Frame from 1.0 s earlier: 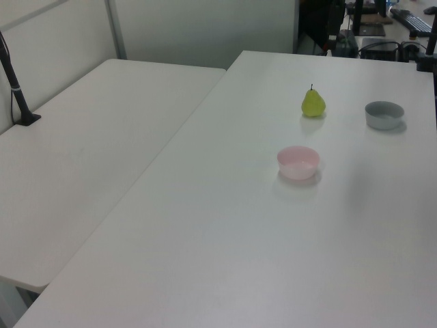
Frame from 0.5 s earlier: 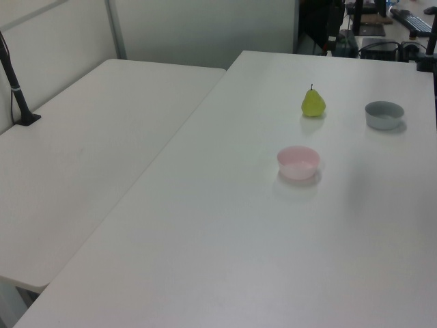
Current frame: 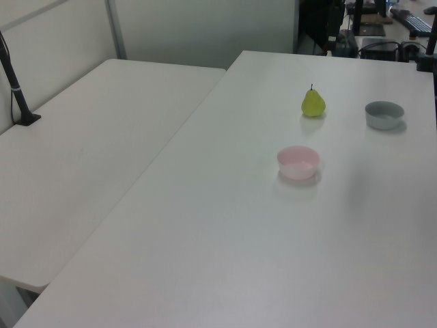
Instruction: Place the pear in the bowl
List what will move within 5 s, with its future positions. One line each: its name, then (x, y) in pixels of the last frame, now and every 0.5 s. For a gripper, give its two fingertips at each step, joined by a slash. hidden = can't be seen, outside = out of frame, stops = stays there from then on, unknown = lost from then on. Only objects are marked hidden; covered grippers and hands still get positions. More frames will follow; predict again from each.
green pear: (313, 103) (313, 103) (313, 103) (313, 103) (313, 103) (313, 103) (313, 103) (314, 99) (321, 80) (330, 53) (334, 41)
gripper: (333, 39)/(330, 50) (330, 38)/(334, 50) (336, 30)/(339, 42) (330, 36)/(328, 49) (326, 54)/(319, 66) (320, 77)/(312, 90) (317, 95)/(309, 109) (315, 100)/(310, 109) (323, 78)/(317, 88) (333, 51)/(328, 61) (337, 39)/(334, 47)

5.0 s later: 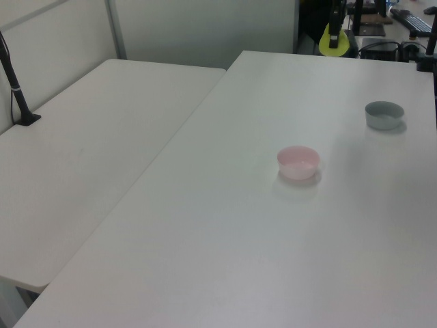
green pear: (334, 40) (328, 42) (318, 64) (310, 105) (302, 133) (299, 150) (298, 158) stops
gripper: (336, 39)/(333, 47) (329, 42)/(328, 49) (318, 66)/(318, 72) (310, 107)/(310, 115) (304, 130)/(303, 141) (300, 148)/(298, 160) (301, 148)/(299, 161) (306, 132)/(303, 148) (319, 78)/(314, 92) (338, 38)/(330, 49) (333, 29)/(327, 39)

